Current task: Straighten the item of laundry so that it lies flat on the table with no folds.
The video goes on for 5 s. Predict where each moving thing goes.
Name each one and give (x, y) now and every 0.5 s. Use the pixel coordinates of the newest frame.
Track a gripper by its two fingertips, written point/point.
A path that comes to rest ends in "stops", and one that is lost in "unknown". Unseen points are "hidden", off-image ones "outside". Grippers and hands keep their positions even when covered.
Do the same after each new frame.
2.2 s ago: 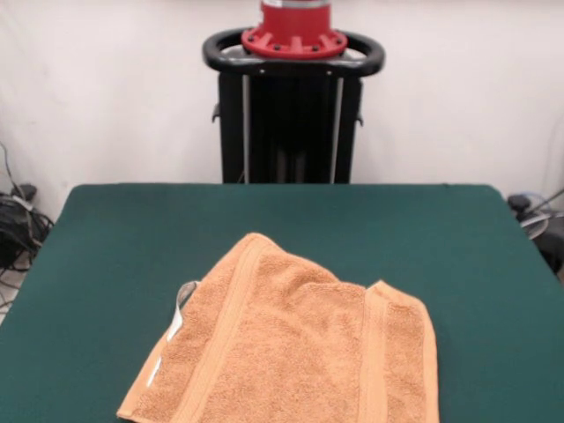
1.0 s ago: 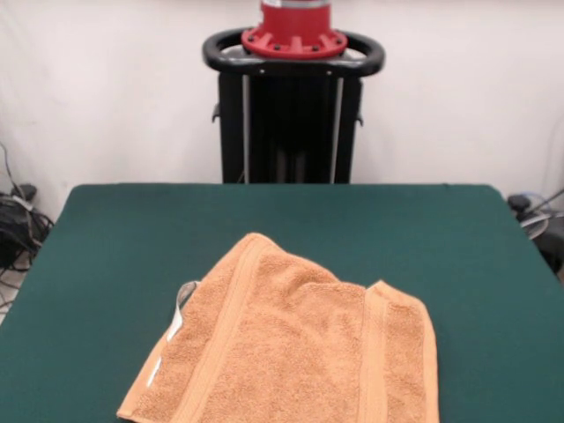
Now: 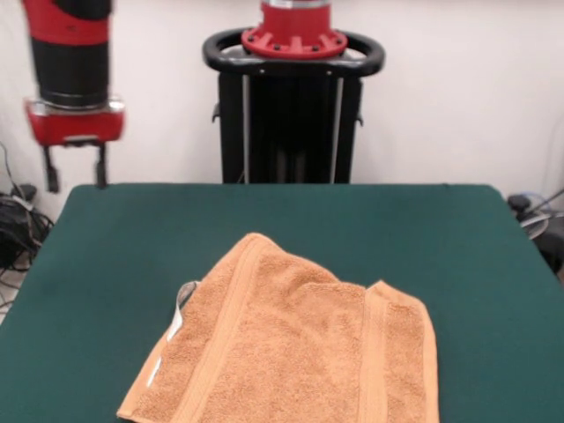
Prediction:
gripper: (96, 186)/(64, 191) (181, 190)/(153, 193) (246, 186)/(219, 188) (283, 191)/(258, 193) (290, 199)/(266, 202) (293, 201)/(271, 204) (294, 209)/(273, 212) (291, 214)/(269, 217) (280, 240)/(256, 241) (279, 247)/(254, 247) (281, 249)/(257, 249)

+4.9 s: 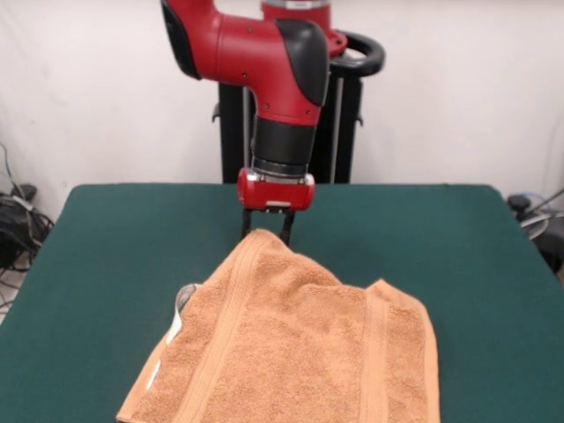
orange towel: (291, 351) (292, 351) (292, 352) (292, 352) (292, 352) (292, 352) (291, 352) (290, 351) (287, 349) (274, 337) (244, 309)
gripper: (281, 249)/(256, 249) (284, 246)/(260, 246) (284, 241)/(261, 241) (279, 239)/(256, 239) (266, 233)/(244, 232) (257, 237)/(237, 235) (257, 250)/(239, 248) (251, 255)/(238, 253) (242, 254)/(242, 254) (223, 247)/(223, 247) (178, 218)/(178, 218)

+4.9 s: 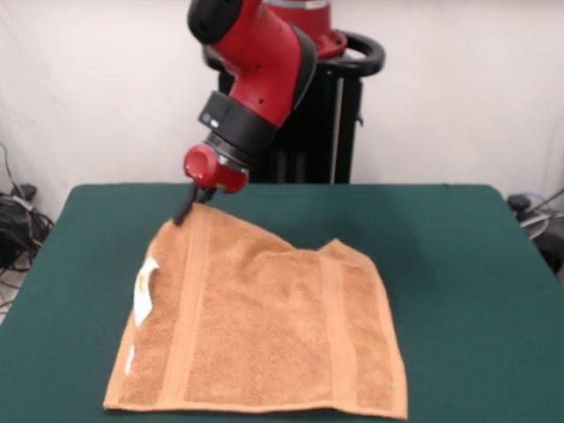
orange towel: (253, 315) (210, 284) (189, 271) (195, 280) stops
gripper: (186, 224)/(186, 224) (150, 186)/(150, 186) (133, 158)/(130, 158) (124, 146)/(114, 145) (115, 140)/(104, 138) (118, 166)/(96, 161) (152, 183)/(128, 179) (188, 200)/(163, 198) (196, 207)/(170, 205) stops

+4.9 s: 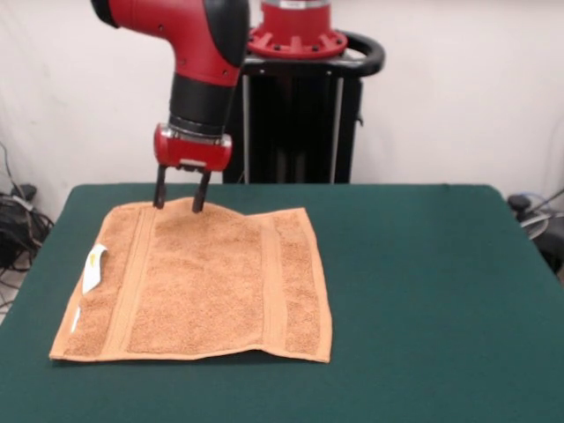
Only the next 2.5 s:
gripper: (197, 209)/(171, 207) (220, 235)/(196, 235) (223, 239)/(198, 239) (223, 238)/(198, 238) (220, 235)/(195, 234) (214, 192)/(186, 190)

